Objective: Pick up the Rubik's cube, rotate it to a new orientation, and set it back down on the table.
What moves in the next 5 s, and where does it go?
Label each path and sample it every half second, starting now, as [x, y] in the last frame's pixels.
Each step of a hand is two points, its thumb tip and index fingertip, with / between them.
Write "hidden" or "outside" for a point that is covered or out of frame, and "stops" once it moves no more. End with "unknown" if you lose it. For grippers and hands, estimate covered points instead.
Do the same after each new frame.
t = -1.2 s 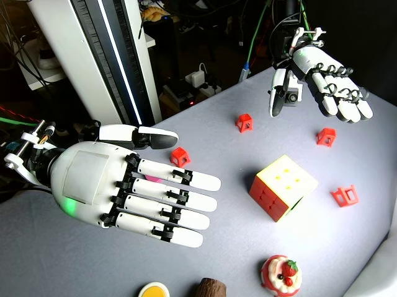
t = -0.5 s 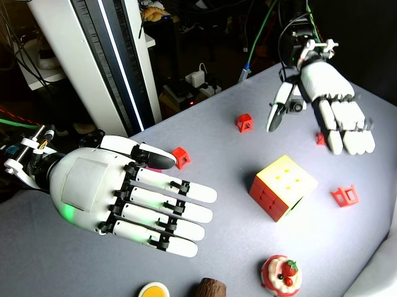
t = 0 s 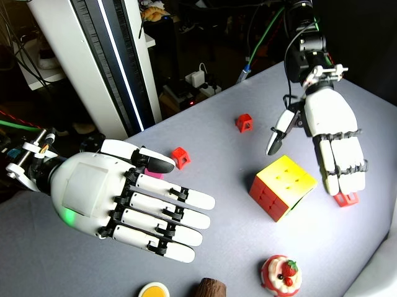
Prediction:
Rubik's cube: [283, 188] [283, 188] [283, 188] [280, 181] [277, 169] [272, 154] [271, 140] [268, 135] [268, 134] [267, 135] [267, 138]
left robot hand: [174, 166]/[213, 203] [175, 168]/[215, 204] [175, 170]/[215, 205] [175, 168]/[215, 201] [177, 162]/[219, 193] [186, 158]/[232, 185] [203, 150]/[256, 171] [216, 145]/[270, 159] [221, 137]/[273, 147] [219, 129]/[265, 137] [217, 119]/[252, 128]
right robot hand: [269, 153]/[333, 194] [267, 160]/[322, 204] [262, 165]/[315, 210] [264, 163]/[303, 193] [262, 148]/[295, 179] [257, 130]/[290, 158] [254, 116]/[289, 138] [252, 111]/[285, 134] [252, 110]/[285, 133] [250, 111]/[283, 134] [248, 112]/[279, 136]

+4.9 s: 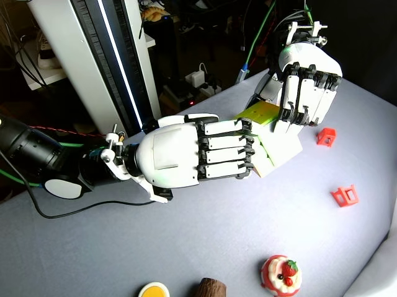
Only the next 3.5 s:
Rubik's cube: [265, 138] [273, 137] [281, 136] [278, 148] [273, 164] [277, 174] [285, 182] [292, 190]
left robot hand: [218, 119]/[253, 128] [214, 118]/[247, 125] [209, 117]/[241, 122] [205, 110]/[237, 117] [201, 101]/[233, 111] [196, 99]/[235, 108] [191, 98]/[237, 106] [186, 97]/[240, 104]
right robot hand: [247, 112]/[277, 136] [252, 113]/[289, 134] [257, 113]/[300, 131] [256, 127]/[298, 151] [254, 145]/[291, 177] [257, 129]/[306, 155] [262, 105]/[326, 121] [268, 81]/[346, 88]

